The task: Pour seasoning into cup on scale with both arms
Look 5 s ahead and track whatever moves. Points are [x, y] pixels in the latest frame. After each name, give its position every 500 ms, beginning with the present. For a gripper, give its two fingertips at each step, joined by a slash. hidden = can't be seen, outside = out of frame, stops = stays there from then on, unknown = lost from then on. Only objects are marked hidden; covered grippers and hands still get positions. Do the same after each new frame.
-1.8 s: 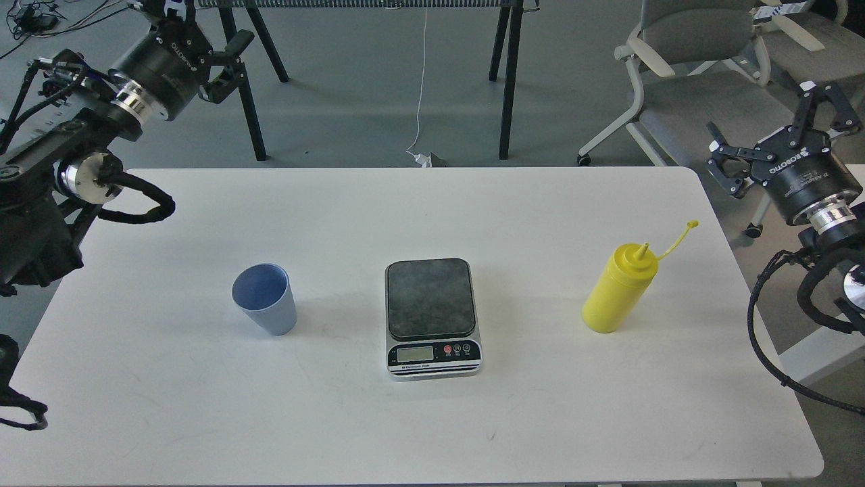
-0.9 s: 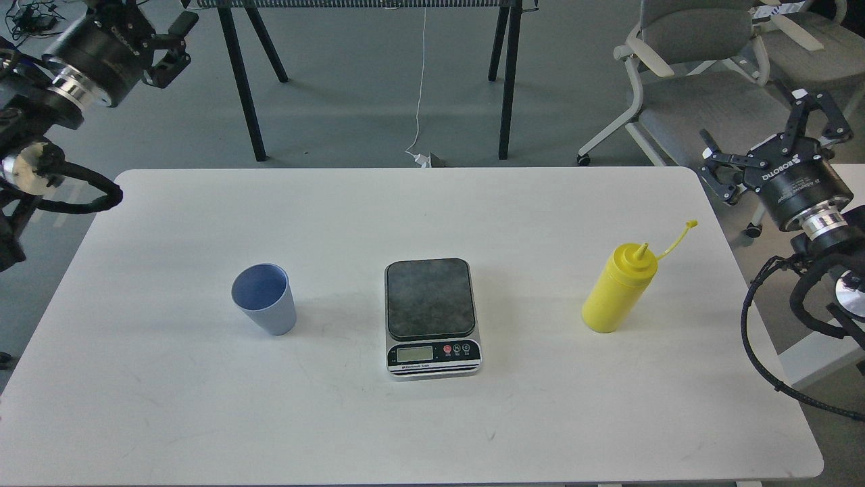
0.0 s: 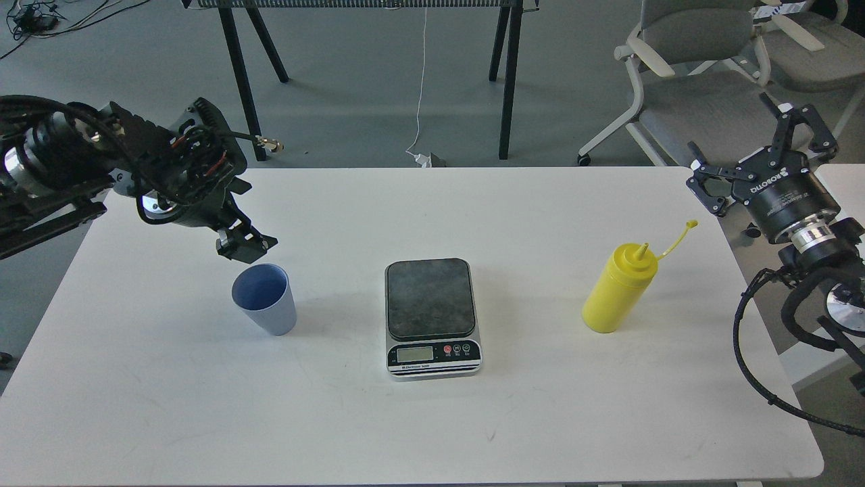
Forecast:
blue plastic cup: [266, 298] [266, 298] [266, 298] [266, 298] [266, 298] [265, 297] [266, 294] [285, 277] [370, 270] [425, 276] [424, 279]
robot's left gripper: [273, 247]/[251, 195] [265, 274]/[243, 227] [273, 284]/[251, 239] [265, 289]/[243, 249] [258, 288]/[241, 258] [257, 283]/[247, 267] [259, 277]/[258, 275] [265, 253]/[264, 251] [387, 204]/[386, 202] [426, 256]/[426, 254] [421, 264]/[421, 262]
robot's right gripper: [765, 96]/[697, 139] [768, 90]/[700, 134] [772, 89]/[703, 133] [773, 92]/[705, 136] [772, 100]/[705, 144] [778, 102]/[710, 146] [785, 102]/[716, 146] [785, 105]/[717, 148] [788, 103]/[719, 146] [793, 110]/[724, 153] [794, 110]/[725, 152]

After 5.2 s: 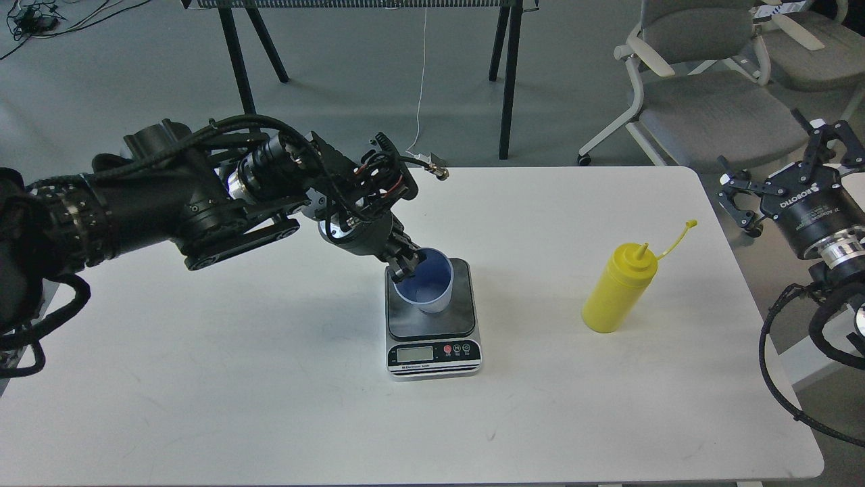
robot's left gripper: [421, 264]/[420, 260] [425, 274]/[412, 247] [446, 233]/[414, 196] [443, 51]/[395, 36] outside [176, 26]/[183, 80] [186, 61]/[191, 112] [193, 77]/[197, 126] [195, 82]/[199, 131] [195, 89]/[199, 138] [196, 95]/[199, 144]
robot's right gripper: [797, 111]/[727, 154] [797, 114]/[728, 156] [797, 115]/[728, 157] [806, 109]/[735, 151] [782, 118]/[716, 161] [818, 49]/[735, 99] outside/[844, 136] [828, 290]/[760, 289] [738, 331]/[678, 340] [699, 314]/[641, 325] [673, 307]/[618, 320]

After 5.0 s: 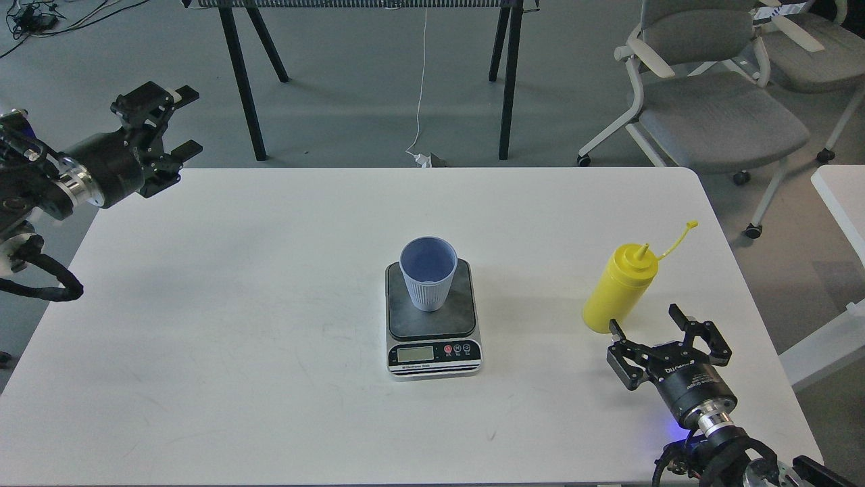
yellow squeeze bottle: [620, 288] [620, 288] [620, 288] [623, 284] [615, 283] [678, 114] [561, 36] [475, 110] [439, 147] [429, 167] [426, 155]
robot's left gripper: [196, 96]/[199, 144] [196, 103]/[198, 151] [196, 108]/[198, 155] [196, 113]/[198, 160] [192, 116]/[195, 163] [191, 115]/[194, 163] [195, 121]/[198, 168] [197, 119]/[201, 166] [205, 117]/[210, 164] stops
robot's right gripper: [673, 307]/[618, 320] [661, 293]/[607, 307] [656, 281]/[601, 295] [648, 269]/[594, 283] [609, 267]/[604, 268] [691, 61]/[689, 61] [538, 16]/[538, 18] [427, 122]/[427, 122] [419, 151]/[420, 151] [413, 168]/[414, 168] [411, 159]/[412, 159]

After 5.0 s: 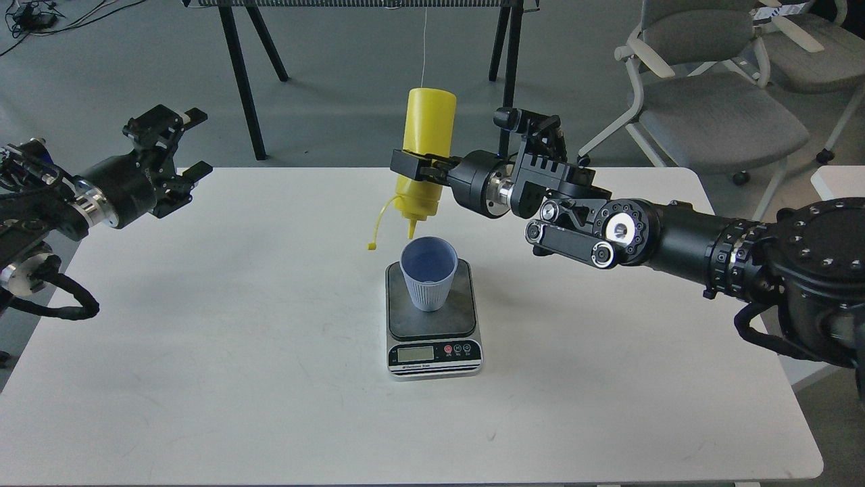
yellow squeeze bottle: [426, 154] hidden hidden [755, 133] [715, 230] [676, 265] [666, 266] [662, 270] [663, 279] [658, 288] [659, 297]
robot's left gripper: [205, 117]/[209, 164] [203, 118]/[207, 165] [207, 123]/[210, 169] [209, 132]/[212, 178] stops
robot's right gripper: [409, 157]/[410, 157] outside outside [747, 118]/[746, 118] [707, 212]/[706, 212] [669, 247]/[667, 247] [661, 249]/[651, 250] [662, 250]/[642, 253] [682, 260]/[627, 268] [676, 266]/[622, 274] [684, 294]/[629, 302]

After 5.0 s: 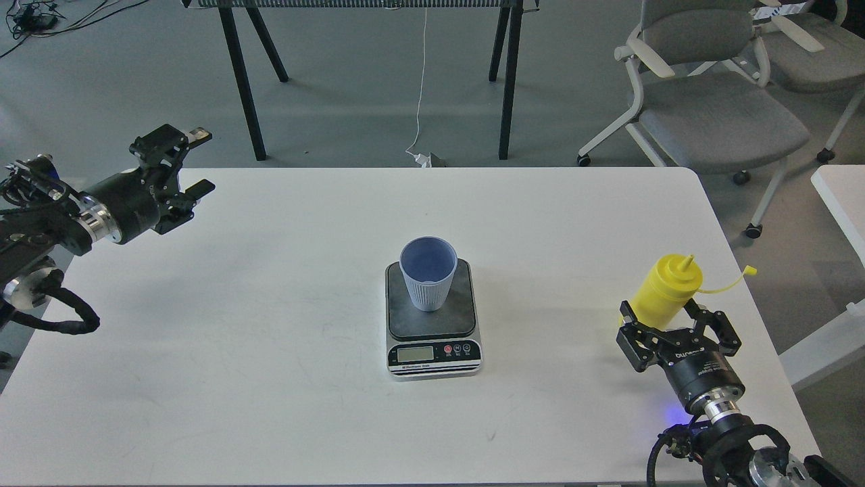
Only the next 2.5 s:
robot's left gripper: [209, 136]/[212, 183] [210, 137]/[212, 183] [210, 137]/[212, 183] [219, 135]/[222, 181] [219, 127]/[223, 174] [219, 103]/[224, 151]
robot's right gripper: [685, 295]/[630, 302] [705, 312]/[648, 320] [736, 338]/[675, 351] outside/[808, 309] outside/[794, 137] [748, 78]/[680, 121]

